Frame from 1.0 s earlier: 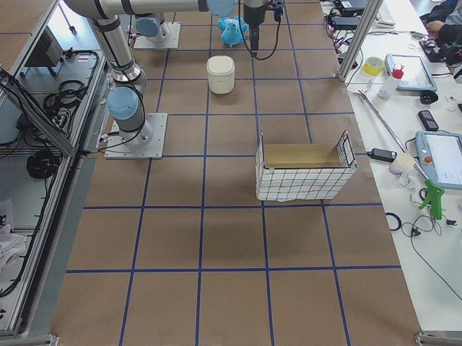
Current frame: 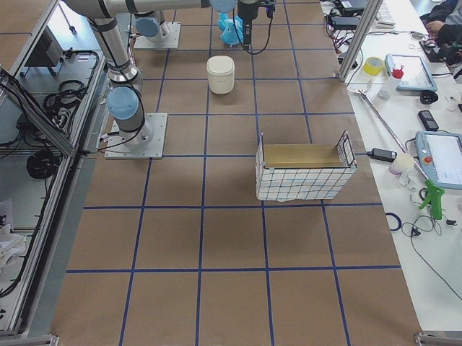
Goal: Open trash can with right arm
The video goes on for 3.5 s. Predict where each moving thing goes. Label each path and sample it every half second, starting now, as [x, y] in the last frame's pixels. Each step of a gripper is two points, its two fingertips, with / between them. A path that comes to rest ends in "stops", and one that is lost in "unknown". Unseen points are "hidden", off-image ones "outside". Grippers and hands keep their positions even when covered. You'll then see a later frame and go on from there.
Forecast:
black robot gripper: [247, 50]/[247, 48] [236, 52]/[236, 50] [227, 54]/[227, 53] [226, 57]/[226, 55] [225, 60]/[225, 58] [234, 57]/[234, 56] [247, 53]/[247, 52] [254, 50]/[254, 49]

